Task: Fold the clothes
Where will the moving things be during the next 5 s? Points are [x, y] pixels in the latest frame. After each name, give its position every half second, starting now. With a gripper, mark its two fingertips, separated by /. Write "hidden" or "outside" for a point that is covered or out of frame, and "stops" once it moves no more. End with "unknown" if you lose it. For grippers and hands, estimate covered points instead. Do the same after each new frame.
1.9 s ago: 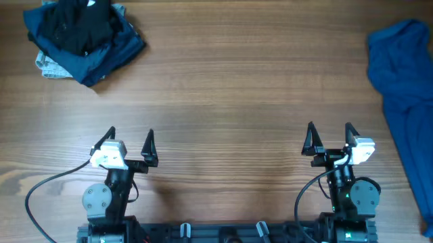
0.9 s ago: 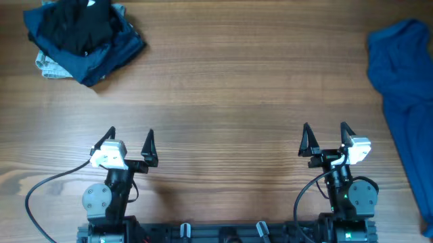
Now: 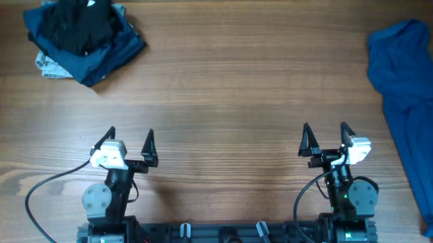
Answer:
blue shirt: [411, 103] [411, 103] [411, 103] [411, 103] [411, 103] [411, 103] [411, 103] [411, 103] [397, 104] [343, 105] [280, 108]
robot's right gripper: [307, 125]/[341, 123] [307, 124]/[339, 123] [328, 111]/[361, 108] [414, 17]/outside [425, 50]/outside [428, 71]/outside [415, 69]/[430, 93] [418, 84]/[420, 86] [406, 46]/[407, 46] [279, 51]/[280, 52] [174, 127]/[184, 124]

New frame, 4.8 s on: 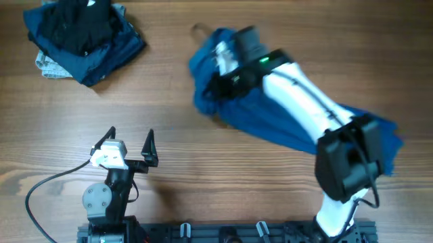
blue shirt: [284, 107] [273, 111] [262, 114] [253, 117] [252, 116] [249, 108] [245, 101] stops
robot's right gripper: [203, 98]/[203, 98] [182, 120]/[202, 114] [209, 111]/[227, 105] [205, 133]/[219, 124] [210, 116]/[210, 116] [218, 39]/[218, 38] [246, 20]/[271, 17] [277, 39]/[315, 41] [279, 104]/[312, 115] [280, 113]/[313, 114] [288, 121]/[319, 116]

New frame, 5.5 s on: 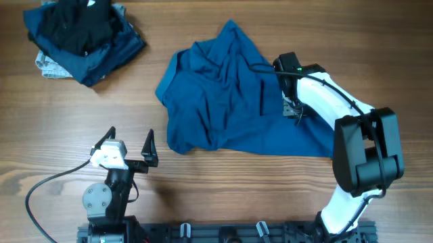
blue shirt: [244, 104] [247, 102] [252, 99] [258, 97] [258, 97] [258, 97] [258, 97] [260, 96] [263, 95] stops
robot's right gripper: [301, 113]/[313, 112] [314, 95]/[318, 95] [344, 44]/[359, 49] [346, 65]/[378, 76] [312, 86]/[343, 91] [319, 98]/[351, 102] [332, 98]/[345, 99] [365, 63]/[365, 63] [389, 78]/[421, 91] [357, 77]/[380, 96] [357, 90]/[374, 109]

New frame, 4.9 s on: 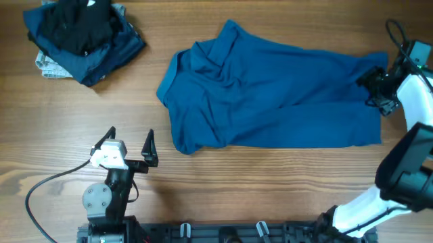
robot's left gripper: [115, 128]/[150, 131] [115, 128]/[150, 131] [115, 128]/[150, 131] [123, 119]/[161, 133] [133, 98]/[170, 127] [144, 95]/[179, 100] [200, 132]/[233, 135] [204, 150]/[230, 138] [218, 143]/[218, 142] [213, 145]/[213, 145] [213, 144]/[213, 144]
robot's right gripper: [360, 86]/[377, 105] [355, 98]/[366, 110] [360, 104]/[365, 110] [361, 107]/[365, 112] [360, 108]/[365, 113] [360, 109]/[365, 114] [360, 110]/[365, 115] [360, 109]/[365, 115] [360, 111]/[364, 115] [376, 110]/[382, 116] [358, 100]/[371, 114]

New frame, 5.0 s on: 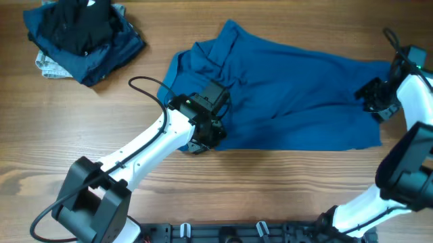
blue shirt: [265, 97] [265, 97] [264, 97] [264, 99] [264, 100] [264, 105] [265, 113] [266, 119] stops
robot's left gripper: [213, 144]/[213, 144] [213, 144]/[213, 144] [213, 145]/[213, 145] [212, 148]/[212, 148] [212, 148]/[212, 148] [212, 148]/[212, 148] [209, 153]/[209, 152] stops
robot's right gripper: [358, 100]/[371, 114] [352, 103]/[363, 115] [357, 114]/[360, 118] [365, 106]/[380, 121] [351, 108]/[360, 119] [355, 120]/[355, 120] [369, 127]/[370, 127] [368, 143]/[370, 144] [356, 142]/[362, 150] [348, 154]/[348, 155] [361, 131]/[371, 151]

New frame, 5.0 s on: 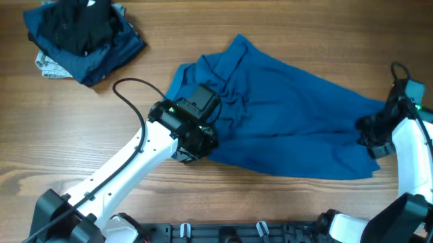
blue shirt: [267, 119] [266, 123] [265, 126] [264, 128] [265, 128] [267, 128] [267, 128] [267, 128] [267, 128] [266, 126] [265, 125]
robot's left gripper: [207, 153]/[207, 152] [207, 152]/[207, 152] [207, 153]/[207, 153] [206, 153]/[208, 152] [209, 129]/[235, 124] [240, 92]/[240, 92] [252, 59]/[252, 59] [244, 74]/[244, 74] [245, 74]/[245, 74] [243, 71]/[243, 71] [218, 54]/[218, 54]
robot's right gripper: [361, 131]/[371, 151] [354, 142]/[355, 143] [360, 160]/[360, 161] [362, 163]/[365, 167] [355, 108]/[369, 124] [349, 118]/[354, 124] [346, 116]/[354, 126] [342, 122]/[351, 132] [341, 123]/[352, 135] [339, 119]/[350, 131] [340, 92]/[348, 104]

